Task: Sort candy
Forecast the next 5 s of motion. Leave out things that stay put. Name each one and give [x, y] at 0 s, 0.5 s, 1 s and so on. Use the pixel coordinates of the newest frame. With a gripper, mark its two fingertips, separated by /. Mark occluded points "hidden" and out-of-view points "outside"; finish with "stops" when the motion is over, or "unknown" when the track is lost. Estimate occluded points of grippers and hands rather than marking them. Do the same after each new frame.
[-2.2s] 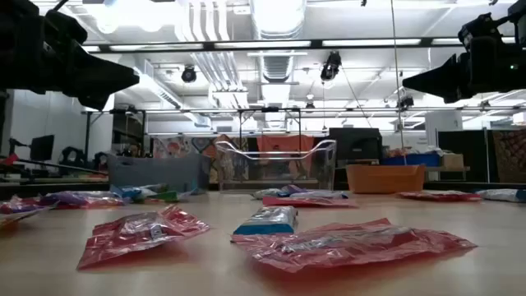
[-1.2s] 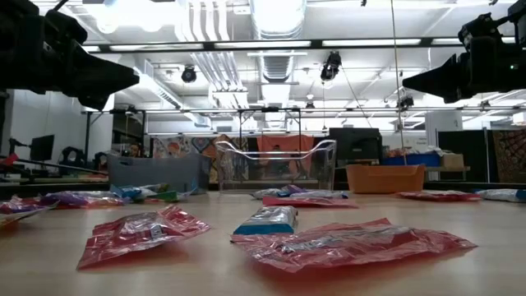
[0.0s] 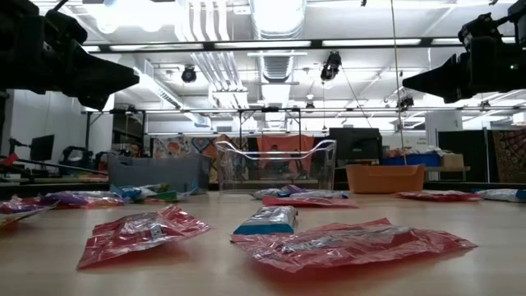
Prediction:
green and blue candy packet: [173, 195] [173, 195] [173, 195] [173, 195] [173, 195] [173, 195] [173, 194] [173, 194] [176, 187] [205, 145] [245, 103]
robot's left gripper: [137, 80]/[133, 76] [137, 80]/[133, 76] [135, 39]/[131, 28] [140, 32]/[136, 21] [169, 73]/[169, 63] [176, 138]/[183, 132] [183, 170]/[191, 169] [177, 199]/[185, 199] [182, 203]/[183, 203] [221, 121]/[221, 121] [249, 97]/[249, 97]
robot's right gripper: [403, 95]/[403, 95] [403, 95]/[403, 95] [403, 93]/[403, 93] [401, 80]/[401, 80] [400, 90]/[400, 90] [394, 84]/[394, 85] [395, 87]/[395, 87] stops

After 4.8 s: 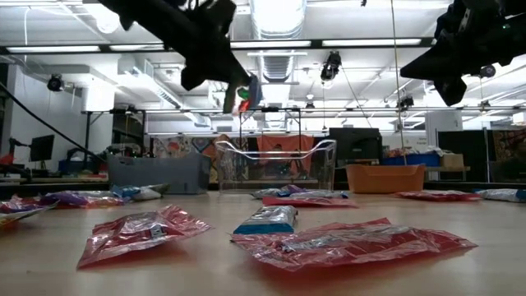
green and blue candy packet: [243, 95] [248, 116] [252, 138] [259, 157] [265, 174] [270, 185] stops
robot's left gripper: [248, 83]/[248, 83] [253, 121]/[253, 121] [259, 128]/[260, 128] [254, 130]/[258, 128] [259, 81]/[261, 77] [234, 29]/[233, 23] [218, 47]/[218, 41] stops
robot's right gripper: [399, 86]/[399, 86] [398, 87]/[398, 87] [398, 87]/[398, 88] [397, 81]/[397, 84] [394, 94]/[395, 97] [447, 148]/[448, 149] [454, 161]/[457, 163] [473, 185]/[471, 183] [475, 204]/[472, 199] [470, 190]/[469, 190] [447, 160]/[447, 160]

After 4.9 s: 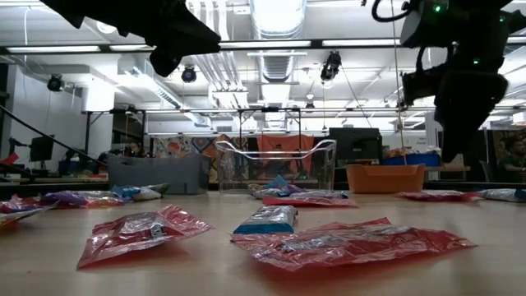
red candy packet: [442, 196] [442, 196] [442, 196] [439, 195] [435, 195] [431, 194] [428, 194] [426, 194] [422, 194] [412, 194] [414, 184]
red candy packet: [429, 196] [429, 196] [429, 196] [428, 196] [425, 196] [422, 196] [414, 196] [409, 197] [407, 197] [401, 197] [399, 197]
robot's left gripper: [218, 47]/[219, 42] [218, 47]/[219, 42] [218, 48]/[218, 43] [220, 37]/[220, 33] [215, 50]/[215, 48] stops
robot's right gripper: [447, 161]/[447, 161] [437, 169]/[437, 169] [448, 182]/[459, 177] [435, 169]/[456, 167] [433, 195]/[456, 194] [440, 200]/[444, 200] [428, 176]/[428, 176] [421, 169]/[424, 170] [409, 177]/[441, 182] [411, 203]/[440, 204] [418, 197]/[421, 197]

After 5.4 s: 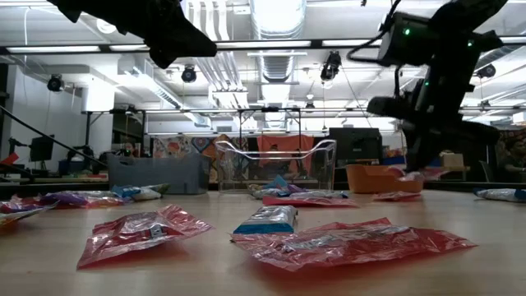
red candy packet: [417, 173] [373, 128] [378, 137] [388, 157] [384, 172] stops
robot's left gripper: [214, 52]/[214, 50] [214, 52]/[214, 49] [215, 51]/[215, 48] [215, 51]/[215, 48] [215, 51]/[215, 48] [197, 68]/[197, 64] [128, 134]/[131, 131] [144, 166]/[152, 163] [145, 193]/[155, 194] [150, 198]/[151, 198] [159, 182]/[161, 182]
robot's right gripper: [412, 172]/[412, 172] [354, 113]/[354, 113] [383, 135]/[383, 135] [389, 147]/[390, 147] [382, 139]/[390, 137] [358, 99]/[363, 102] [352, 90]/[356, 94] [347, 91]/[354, 97] stops

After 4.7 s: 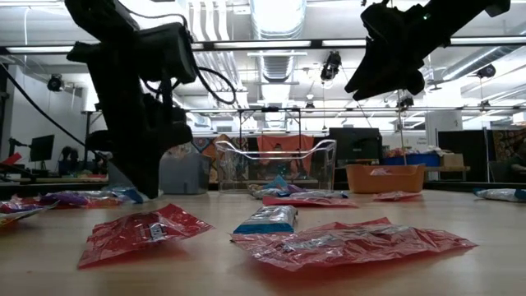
white wrapped candy: [148, 194] [159, 195] [159, 195] [168, 185] [176, 118] [152, 135] [149, 159] [144, 173] [140, 184] stops
robot's left gripper: [151, 198]/[151, 198] [156, 181]/[160, 181] [153, 199]/[164, 204] [166, 187]/[167, 187] [176, 120]/[176, 120] [151, 145]/[152, 145] [150, 157]/[154, 158] [144, 155]/[153, 158] [174, 118]/[181, 117] [191, 70]/[189, 63] [190, 65]/[188, 57]
robot's right gripper: [347, 91]/[354, 98] [347, 91]/[354, 98] [346, 90]/[353, 97] [346, 90]/[353, 97] [347, 90]/[353, 97] [347, 90]/[353, 97] [347, 90]/[353, 97] [347, 90]/[353, 97] [348, 89]/[354, 98] [362, 138]/[360, 139] [400, 185]/[391, 176]

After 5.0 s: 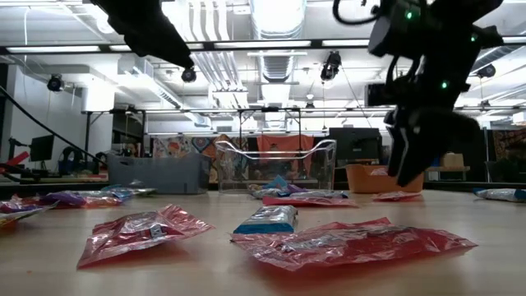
red candy packet: [397, 197] [392, 189] [386, 181] [363, 152] [324, 81] [325, 81] [325, 82] [339, 183] [342, 208] [342, 208] [346, 207]
robot's left gripper: [190, 65]/[188, 57] [193, 63]/[191, 55] [197, 59]/[195, 50] [228, 58]/[227, 51] [283, 59]/[281, 53] [302, 83]/[301, 80] [302, 77]/[302, 77] [285, 106]/[285, 106] [280, 113]/[280, 113] [300, 121]/[295, 124] [323, 176]/[314, 193]
robot's right gripper: [400, 185]/[391, 176] [402, 206]/[397, 198] [402, 200]/[402, 200] [366, 143]/[366, 143] [333, 64]/[333, 64] [323, 58]/[323, 58] [320, 61]/[320, 61] [333, 113]/[330, 120] [346, 132]/[337, 143] [411, 144]/[395, 161] [439, 138]/[419, 160]

